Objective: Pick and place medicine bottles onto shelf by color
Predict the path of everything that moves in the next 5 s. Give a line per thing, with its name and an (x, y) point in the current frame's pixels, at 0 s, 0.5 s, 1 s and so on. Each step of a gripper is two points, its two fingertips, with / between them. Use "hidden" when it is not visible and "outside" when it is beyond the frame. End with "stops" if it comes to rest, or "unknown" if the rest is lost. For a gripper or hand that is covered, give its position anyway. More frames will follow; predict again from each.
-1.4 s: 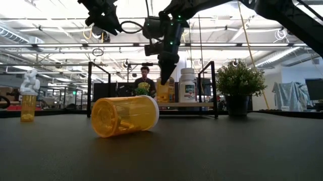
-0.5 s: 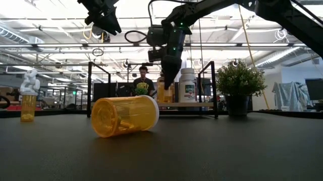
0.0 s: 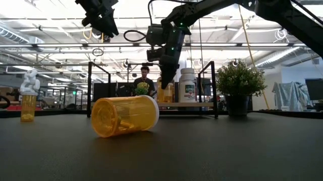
left gripper: (112, 38)/(118, 35) (112, 38)/(118, 35) (112, 38)/(118, 35) (115, 36)/(121, 32) (125, 29)/(129, 24) (136, 20)/(138, 12) (153, 12)/(153, 5) (183, 4)/(181, 0) (181, 6)/(180, 0) (178, 11)/(177, 0) (169, 15)/(171, 3)
right gripper: (164, 86)/(163, 89) (164, 84)/(163, 87) (164, 81)/(163, 84) (166, 59)/(167, 63) (178, 27)/(181, 30) (218, 8)/(226, 13) (268, 6)/(283, 14) (300, 8)/(307, 15) outside outside outside

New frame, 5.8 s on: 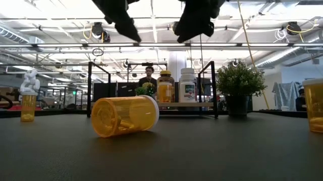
amber pill bottle with white cap: (320, 106) (320, 106) (320, 106) (320, 106) (320, 106) (320, 106) (320, 106) (314, 105) (299, 104) (204, 60) (172, 42)
left gripper: (140, 42)/(141, 39) (132, 51)/(141, 33) (133, 71)/(150, 47) (137, 94)/(160, 67) (149, 90)/(167, 64) (184, 54)/(192, 23) (203, 33)/(208, 5) (203, 33)/(209, 8) (204, 28)/(211, 8) (191, 27)/(190, 7) (174, 30)/(172, 16)
right gripper: (175, 33)/(178, 42) (185, 30)/(189, 41) (195, 23)/(204, 29) (205, 15)/(222, 14) (243, 26)/(260, 39) (292, 53)/(311, 70) (294, 74)/(322, 92) (279, 83)/(322, 102) (265, 85)/(318, 106) (196, 56)/(207, 62) (170, 40)/(170, 43)

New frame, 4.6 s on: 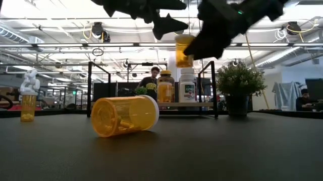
amber pill bottle with white cap: (185, 51) (169, 40) (170, 36) (170, 33) (158, 44) (146, 56) (149, 81) (147, 91) (146, 93) stops
left gripper: (188, 27)/(186, 7) (171, 31)/(169, 19) (171, 29)/(171, 17) (171, 27)/(174, 16) (157, 38)/(162, 32) (144, 50)/(150, 48) (150, 75)/(158, 73) (149, 88)/(155, 83) (147, 83)/(155, 77) (145, 73)/(155, 67) (143, 62)/(154, 52)
right gripper: (182, 50)/(184, 53) (168, 38)/(167, 41) (170, 33)/(168, 36) (172, 29)/(170, 32) (173, 30)/(175, 37) (174, 30)/(180, 41) (175, 30)/(181, 41) (178, 26)/(183, 37) (184, 25)/(189, 39) (191, 25)/(197, 41) (194, 23)/(200, 44)

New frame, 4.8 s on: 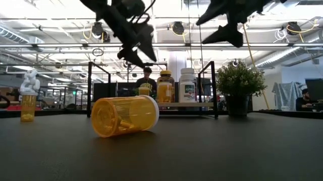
amber pill bottle with white cap: (125, 116) (125, 116) (125, 116) (125, 116) (124, 116) (105, 115) (136, 114) (160, 114) (178, 114) (169, 52) hidden
left gripper: (144, 68)/(155, 61) (142, 53)/(153, 39) (130, 36)/(134, 17) (103, 36)/(108, 31) (107, 28)/(112, 23) (110, 26)/(114, 22) (111, 28)/(115, 25) (113, 32)/(116, 29) (116, 37)/(119, 35) (128, 24)/(131, 9) outside
right gripper: (196, 24)/(202, 43) (190, 21)/(198, 46) (161, 28)/(179, 57) (99, 36)/(135, 70) (101, 71)/(138, 101) (96, 100)/(128, 122) (126, 102)/(156, 118) (140, 100)/(179, 115) (161, 117)/(188, 128) (166, 57)/(183, 59) (175, 24)/(186, 25)

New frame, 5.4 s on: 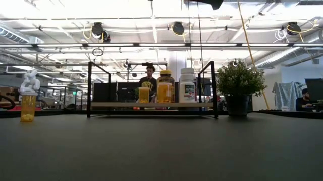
amber pill bottle with white cap: hidden hidden (191, 1) (185, 1) (163, 19) (146, 59) (147, 80) (145, 89) (145, 93) stops
left gripper: outside outside (181, 0)/(184, 0) (178, 0)/(182, 0) (159, 17)/(165, 15) (143, 54)/(150, 53) (144, 75)/(152, 74) (143, 84)/(152, 84) (145, 89)/(154, 85) (142, 88)/(150, 84) (135, 82)/(144, 80)
right gripper: (182, 0)/(188, 0) (184, 0)/(188, 3) (186, 0)/(189, 7) (185, 4)/(188, 15) (188, 12)/(191, 25) (191, 15)/(194, 30) (206, 16)/(210, 28) (210, 21)/(214, 32) (212, 26)/(217, 38) (215, 26)/(221, 40) (216, 23)/(223, 39)

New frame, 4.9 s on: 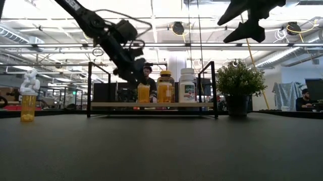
left gripper: (138, 86)/(147, 84) (124, 67)/(131, 65) (110, 48)/(114, 46) (101, 37)/(104, 34) outside outside outside outside outside outside (218, 5)/(216, 0)
right gripper: (218, 24)/(224, 42) (212, 18)/(223, 26) (207, 11)/(222, 10) (204, 7)/(222, 0) (297, 6)/(320, 13) outside outside outside outside outside (241, 54)/(251, 56)

